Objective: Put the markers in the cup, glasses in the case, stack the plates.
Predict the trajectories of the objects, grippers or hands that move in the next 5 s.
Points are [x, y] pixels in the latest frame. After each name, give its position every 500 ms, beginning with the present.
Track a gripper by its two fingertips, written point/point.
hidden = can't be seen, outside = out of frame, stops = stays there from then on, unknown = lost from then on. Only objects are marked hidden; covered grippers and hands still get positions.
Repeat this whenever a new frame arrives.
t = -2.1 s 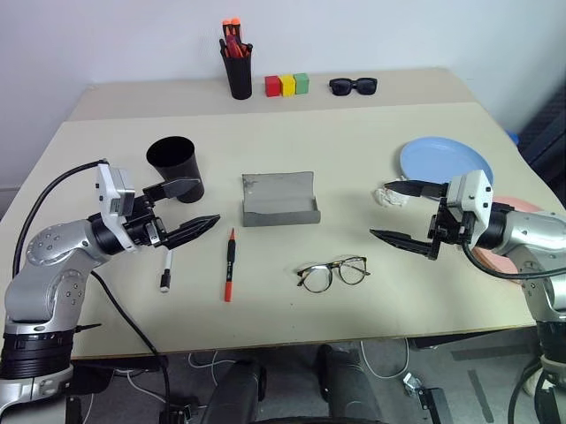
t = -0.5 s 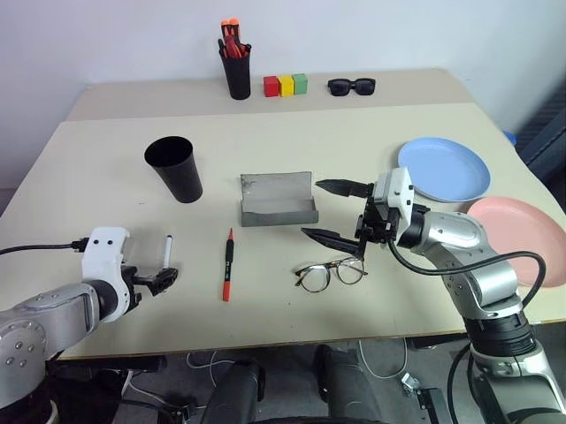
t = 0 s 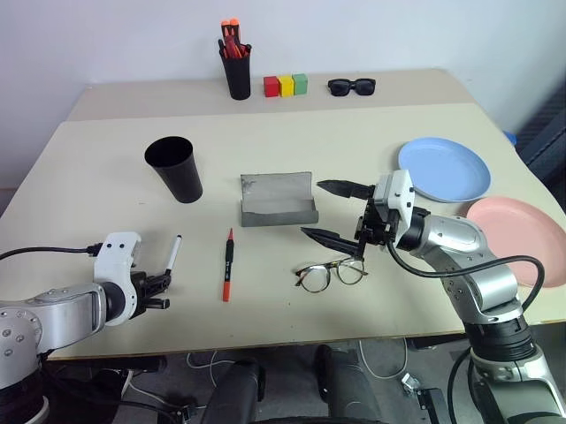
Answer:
white marker with black cap: [172, 262] [201, 153] [149, 65] [141, 86] [183, 161] hidden hidden hidden hidden hidden hidden
red and black marker: [228, 265] [228, 265] [228, 265] [228, 265] [228, 265] [228, 265] [228, 265] [227, 265] [218, 251] [192, 185] [166, 118]
left gripper: [167, 276]/[171, 279] [199, 174]/[204, 176] [154, 100]/[161, 100] [139, 102]/[151, 104] [148, 118]/[179, 125] [183, 138]/[221, 157] [203, 200]/[235, 223] [218, 244]/[242, 243] [219, 239]/[226, 240] [190, 175]/[198, 176] [161, 111]/[170, 112]
right gripper: [317, 184]/[300, 228] [320, 179]/[305, 223] [325, 162]/[308, 199] [324, 160]/[307, 200] stops

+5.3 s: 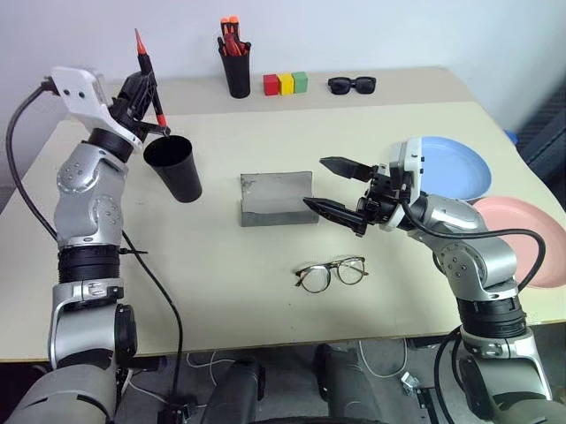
red and black marker: [150, 79] [175, 148] hidden [181, 165] stops
gray glasses case: [279, 200] [279, 200] [279, 200] [278, 200] [276, 201] [264, 215] [249, 235] [244, 239] stops
round clear-lens eyeglasses: [332, 274] [332, 274] [332, 274] [332, 274] [332, 274] [332, 274] [332, 274] [332, 274] [332, 274] [325, 268] [326, 256]
left gripper: [144, 72]/[153, 74] [137, 90]/[174, 97] [219, 110]/[250, 133] [269, 162]/[285, 185] [274, 197]/[284, 210] [265, 228]/[270, 236] [256, 250]/[259, 273] [250, 224]/[252, 263] [228, 221]/[232, 265] [219, 220]/[225, 266] [219, 218]/[227, 264]
right gripper: [319, 160]/[302, 199] [321, 161]/[304, 199] [332, 167]/[314, 205] [345, 171]/[326, 207] [347, 171]/[326, 207] [353, 172]/[332, 208] [352, 175]/[332, 213] [339, 217]/[336, 266] [329, 238]/[332, 279] [320, 259]/[322, 266] [323, 246]/[325, 250]

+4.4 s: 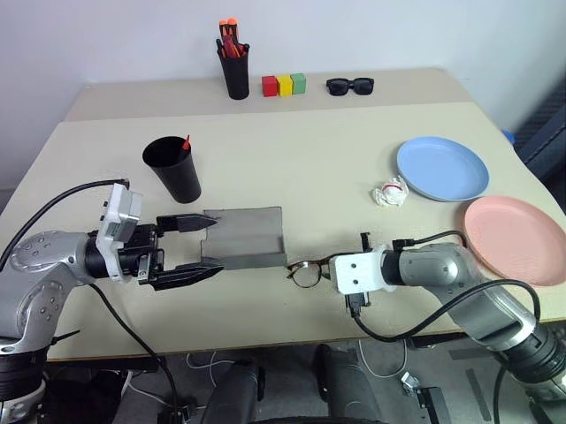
gray glasses case: [244, 239] [244, 239] [244, 239] [244, 240] [244, 241] [245, 243] [247, 245] [247, 245] [247, 245] [249, 250] [248, 254]
round clear-lens eyeglasses: [325, 270] [326, 258] [269, 207] [262, 223] [254, 240] [249, 253] [250, 254] [250, 254] [250, 254] [250, 254] hidden
left gripper: [218, 221]/[225, 267] [219, 219]/[227, 265] [204, 219]/[215, 264] [199, 220]/[209, 265] [193, 221]/[204, 266] [189, 217]/[200, 262] [209, 187]/[219, 212] [233, 182]/[239, 189] [246, 203]/[250, 206] [249, 216]/[254, 218] [242, 194]/[251, 208]
right gripper: [319, 261]/[322, 269] [323, 248]/[325, 253] [274, 197]/[275, 201] [266, 215]/[267, 220] [257, 234]/[259, 238] [252, 232]/[251, 251] [267, 179]/[251, 223] [294, 182]/[273, 222] [300, 196]/[280, 237] [300, 194]/[281, 234] [349, 184]/[323, 219]

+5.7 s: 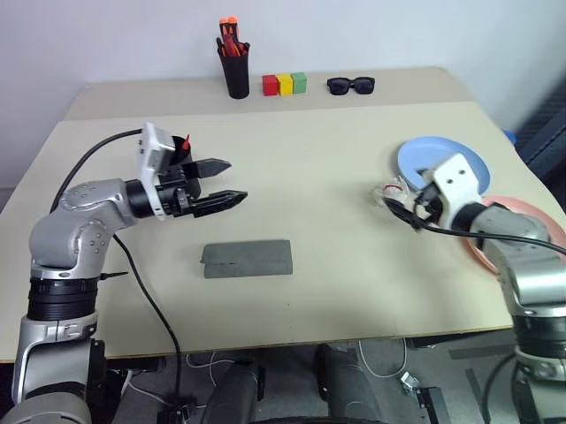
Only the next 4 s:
pink plate: [518, 240] [518, 240] [526, 235] [486, 155] [445, 165] stops
crumpled white paper: [390, 193] [390, 193] [390, 193] [390, 193] [390, 193] [390, 193] [390, 193] [388, 189] [439, 138]
left gripper: [232, 164]/[248, 193] [246, 161]/[257, 194] [249, 158]/[260, 193] [246, 152]/[259, 185] [240, 155]/[256, 187] [236, 155]/[252, 187] stops
right gripper: [417, 170]/[382, 198] [482, 221]/[451, 235] [480, 224]/[475, 231] [447, 160]/[442, 165] [417, 156]/[405, 164] [420, 133]/[381, 152] [400, 181]/[365, 204] [390, 184]/[383, 192] [439, 135]/[432, 141]

